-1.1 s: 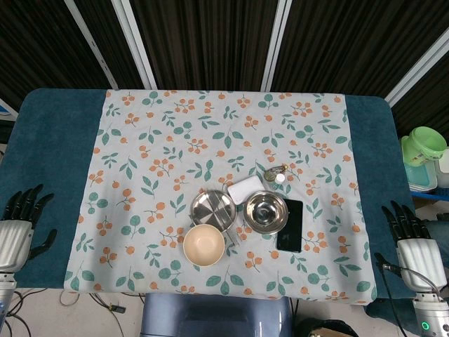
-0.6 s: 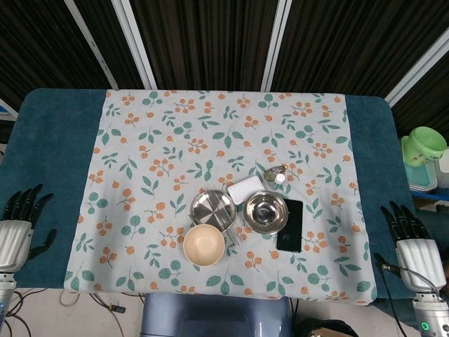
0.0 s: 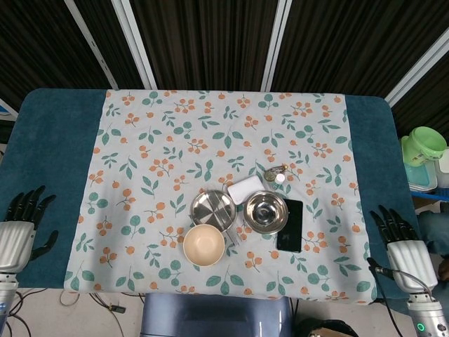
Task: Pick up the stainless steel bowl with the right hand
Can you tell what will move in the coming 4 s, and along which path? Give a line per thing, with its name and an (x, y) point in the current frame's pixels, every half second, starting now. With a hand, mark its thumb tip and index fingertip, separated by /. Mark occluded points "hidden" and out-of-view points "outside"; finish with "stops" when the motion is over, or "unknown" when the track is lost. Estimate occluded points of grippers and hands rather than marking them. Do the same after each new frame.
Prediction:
stainless steel bowl: (266, 212) (266, 212) (266, 212) (266, 212) (266, 212) (268, 211) (273, 211) (293, 205) (318, 180)
right robot hand: (368, 258)/(370, 211) (340, 258)/(333, 218) (307, 252)/(298, 222) (287, 247)/(277, 220) (274, 239)/(267, 217) (269, 232)/(269, 215) (272, 223)/(274, 216) (293, 222)/(290, 213) (316, 201)/(314, 192)

